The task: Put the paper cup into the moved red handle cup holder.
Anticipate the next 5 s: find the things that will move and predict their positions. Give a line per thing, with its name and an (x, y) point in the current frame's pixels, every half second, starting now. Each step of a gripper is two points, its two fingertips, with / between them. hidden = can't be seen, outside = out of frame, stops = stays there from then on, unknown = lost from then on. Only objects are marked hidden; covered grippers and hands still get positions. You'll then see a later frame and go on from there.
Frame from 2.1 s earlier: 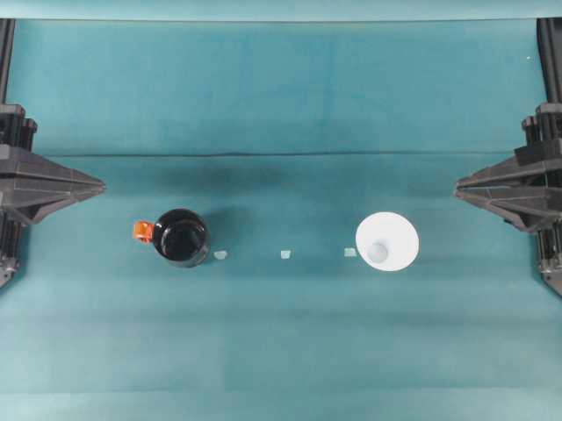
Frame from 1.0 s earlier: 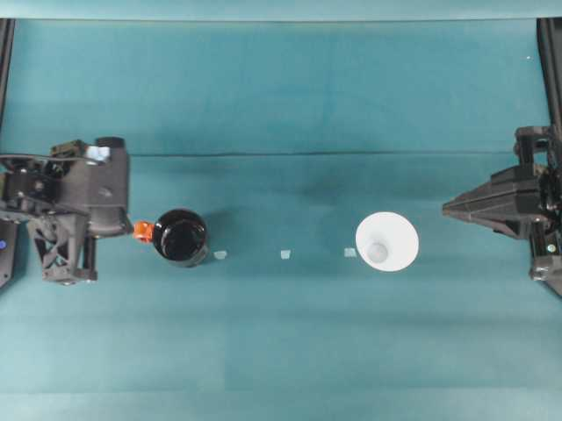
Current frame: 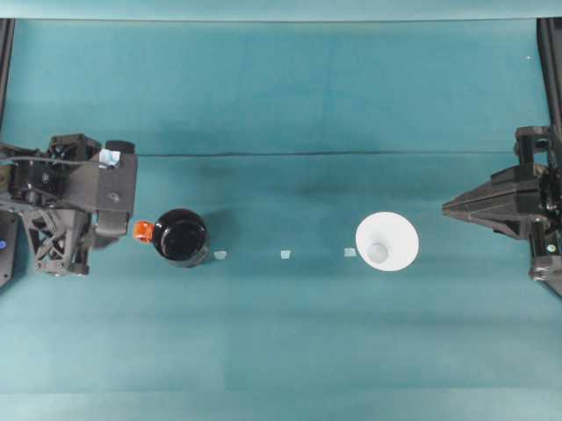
black cup holder with red handle: (177, 238) (177, 238) (177, 238) (177, 238) (178, 237) (178, 236) (173, 227) (188, 211) (242, 211) (280, 224) (282, 239)
robot's left gripper: (124, 206)/(120, 241) (131, 200)/(123, 258) (155, 206)/(148, 261) (158, 208)/(152, 261) (160, 208)/(154, 261) (157, 227)/(155, 242) (157, 225)/(154, 239) (142, 200)/(140, 216) (232, 198)/(230, 214) (256, 215)/(254, 231) (260, 233)/(258, 248)

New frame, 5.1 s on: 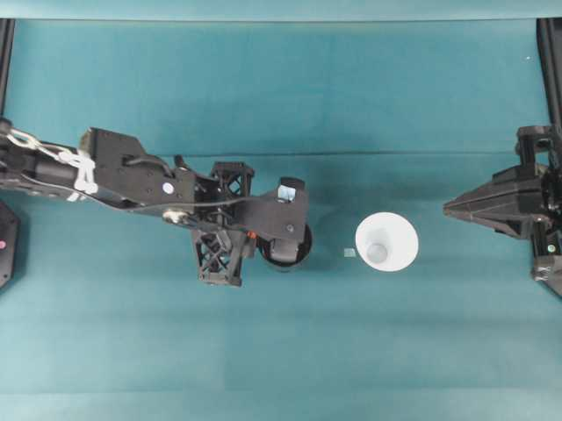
white paper cup: (387, 241) (387, 241) (387, 241) (387, 241) (387, 241) (387, 241) (387, 241) (387, 241) (387, 241) (387, 241) (387, 229)
robot's left gripper: (260, 234)/(258, 249) (263, 235)/(261, 250) (265, 230)/(262, 252) (270, 212)/(263, 265) (236, 187)/(228, 248) (199, 184)/(192, 245) (190, 183)/(183, 245) (188, 182)/(181, 243) (183, 184)/(178, 245) stops
robot's right gripper: (450, 207)/(450, 206) (451, 208)/(451, 208) (451, 209)/(451, 208) (451, 209)/(451, 208) (451, 206)/(451, 206) (455, 196)/(456, 189) (436, 222)/(453, 172) (383, 236)/(408, 190) (380, 244)/(404, 201) (392, 226)/(393, 225) (392, 226)/(392, 226)

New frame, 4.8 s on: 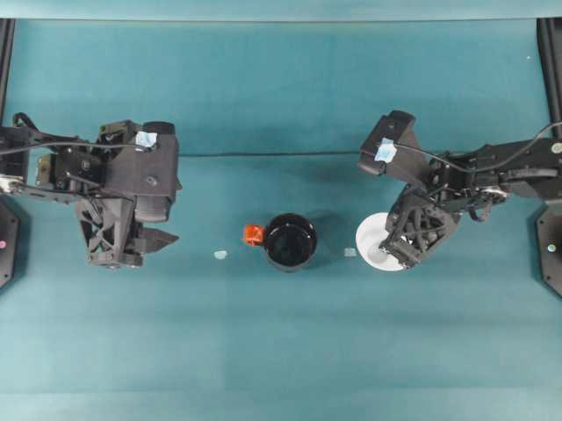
white paper cup: (387, 241) (387, 213) (346, 198) (294, 218) (289, 226) (288, 232) (288, 238) stops
robot's left gripper: (184, 184)/(179, 244) (182, 185)/(177, 244) (182, 184)/(177, 244) (182, 185)/(177, 244) (182, 184)/(177, 244) (182, 184)/(178, 244) (182, 183)/(178, 243) (182, 183)/(178, 243) (180, 183)/(176, 243) (170, 183)/(168, 243) (170, 183)/(168, 243)
robot's right gripper: (389, 226)/(389, 226) (389, 192)/(389, 192) (349, 178)/(349, 178) (300, 196)/(300, 196) (294, 207)/(294, 207) (293, 212)/(293, 212) (291, 216)/(292, 214) (277, 243)/(302, 193) (278, 241)/(295, 186) (292, 226)/(305, 163) (313, 218)/(323, 150)

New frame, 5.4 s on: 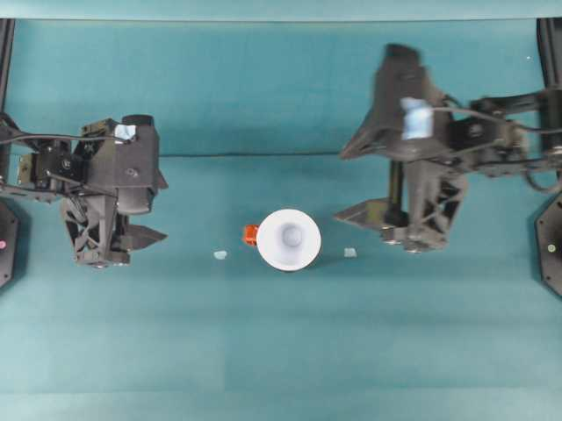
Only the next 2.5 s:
robot's right gripper: (335, 217)/(343, 147) (347, 217)/(353, 147) stops

